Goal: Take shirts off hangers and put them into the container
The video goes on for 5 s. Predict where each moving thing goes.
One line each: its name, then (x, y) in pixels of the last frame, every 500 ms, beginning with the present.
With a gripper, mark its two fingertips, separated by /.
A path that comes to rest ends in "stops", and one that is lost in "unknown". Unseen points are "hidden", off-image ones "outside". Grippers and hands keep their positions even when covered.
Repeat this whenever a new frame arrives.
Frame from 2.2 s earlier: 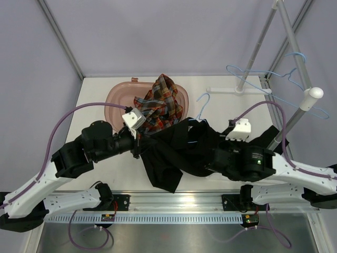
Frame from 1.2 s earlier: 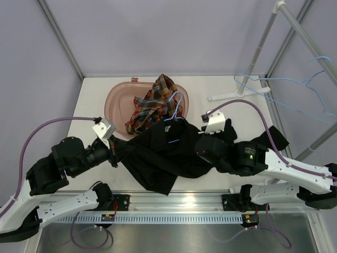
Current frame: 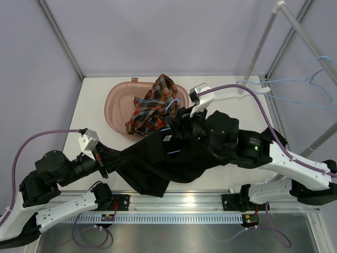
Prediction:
black shirt: (182, 154) (184, 155) (187, 155) (190, 156) (190, 151) (191, 148) (190, 147) (187, 145) (192, 149) (198, 153) (201, 155)
light blue wire hanger: (177, 134) (179, 134) (181, 134) (183, 134) (188, 127) (194, 121) (208, 119) (222, 120) (208, 125) (190, 131) (178, 135)
robot's left gripper: (131, 155)/(131, 155) (132, 155)/(132, 155) (129, 158)/(129, 158) (131, 156)/(133, 161) (143, 161)/(145, 166) (143, 163)/(143, 163) (125, 147)/(125, 147) (119, 141)/(119, 141) (145, 143)/(145, 143) (135, 140)/(136, 140) (138, 145)/(141, 150)
robot's right gripper: (166, 117)/(175, 113) (172, 122)/(181, 117) (172, 119)/(176, 117) (179, 114)/(179, 114) (184, 103)/(184, 103) (193, 98)/(193, 98) (217, 96)/(217, 96) (240, 98)/(240, 98) (202, 97)/(202, 97) (194, 103)/(194, 103) (185, 107)/(185, 107)

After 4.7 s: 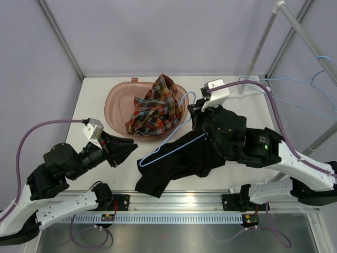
light blue wire hanger: (182, 134) (176, 135) (175, 133) (173, 132) (171, 128) (193, 122) (236, 125) (267, 127) (285, 125) (299, 122) (309, 113)
robot's left gripper: (134, 141)/(138, 144) (144, 147)/(146, 153) (151, 153)/(151, 154) (141, 138)/(141, 138) (134, 137)/(134, 138) (149, 126)/(149, 126) (197, 128)/(197, 128) (241, 124)/(241, 125) (257, 118)/(257, 118) (271, 112)/(271, 112) (278, 109)/(278, 109)
robot's right gripper: (191, 105)/(191, 105) (181, 106)/(181, 106) (180, 102)/(180, 102) (185, 113)/(196, 109) (195, 143)/(196, 142) (180, 173)/(180, 173) (169, 183)/(169, 183) (169, 188)/(169, 188) (172, 190)/(172, 190) (170, 192)/(170, 192) (170, 194)/(170, 194)

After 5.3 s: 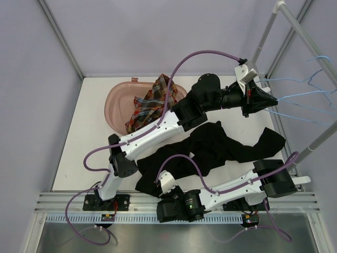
black shirt: (203, 154) (203, 154) (203, 154) (203, 154) (203, 154) (203, 154) (199, 151) (178, 133) (152, 109) (152, 114) (151, 115)
light blue wire hanger: (311, 105) (305, 104) (301, 103) (302, 105) (305, 108) (308, 110) (305, 111) (302, 108) (301, 107) (302, 105) (303, 104)
robot's left gripper: (277, 100)/(277, 100) (261, 102)/(263, 107) (203, 90)/(215, 104) (139, 139)/(152, 148) (168, 154)/(179, 162) (188, 150)/(199, 157) (186, 145)/(186, 145) (148, 70)/(148, 70) (140, 27)/(140, 27) (141, 37)/(141, 37) (132, 38)/(132, 38)
robot's right gripper: (171, 194)/(171, 194) (170, 193)/(170, 193) (172, 192)/(183, 185) (183, 177)/(201, 169) (188, 169)/(207, 161) (188, 169)/(208, 161) (202, 165)/(202, 165) (195, 172)/(195, 172) (157, 190)/(157, 190) (130, 178)/(130, 178) (150, 180)/(150, 180)

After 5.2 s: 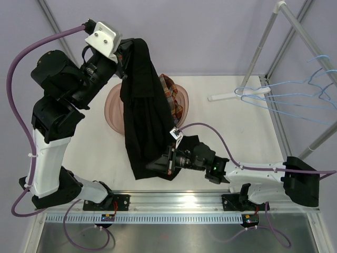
black shirt: (150, 115) (148, 117) (147, 111) (151, 105) (151, 111) (150, 116) (150, 117) (151, 120) (150, 121) (150, 121) (147, 124)
robot's left gripper: (134, 40)/(134, 40) (139, 44)/(139, 44) (132, 57)/(132, 57) (142, 84)/(142, 84) (151, 85)/(151, 85) (137, 66)/(137, 66) (135, 74)/(135, 74) (130, 90)/(130, 90) (123, 102)/(123, 102) stops
robot's right gripper: (147, 166)/(147, 166) (121, 147)/(121, 147) (113, 101)/(113, 101) (127, 78)/(127, 78) (142, 101)/(142, 101) (161, 113)/(161, 113) (177, 108)/(178, 108) (191, 101)/(193, 100) (168, 87)/(168, 87) (174, 81)/(174, 81) (148, 115)/(148, 115)

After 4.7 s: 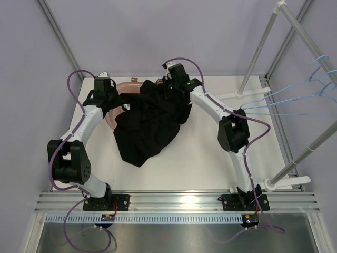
black shirt: (150, 121) (145, 127) (144, 129) (144, 128) (144, 128) (145, 129) (145, 126) (145, 109) (145, 99) (145, 103) (144, 108)
red plaid shirt: (156, 109) (154, 111) (153, 112) (153, 112) (153, 112) (153, 112) (153, 112) (152, 114) (151, 115) (153, 116) (154, 117)
robot's left gripper: (121, 102)/(121, 102) (123, 102)/(123, 102) (119, 95)/(128, 92) (111, 96)/(118, 94) (121, 128)/(128, 127) (128, 139)/(137, 137) (133, 138)/(133, 138) (142, 102)/(142, 102) (134, 78)/(134, 78) (129, 119)/(135, 117) (120, 109)/(137, 107)
robot's right gripper: (163, 95)/(163, 95) (148, 118)/(148, 118) (154, 105)/(166, 100) (168, 88)/(187, 81) (182, 108)/(200, 101) (180, 114)/(198, 107) (180, 115)/(197, 108) (178, 114)/(196, 108) (180, 113)/(198, 106) (177, 112)/(195, 106) (177, 131)/(195, 124)

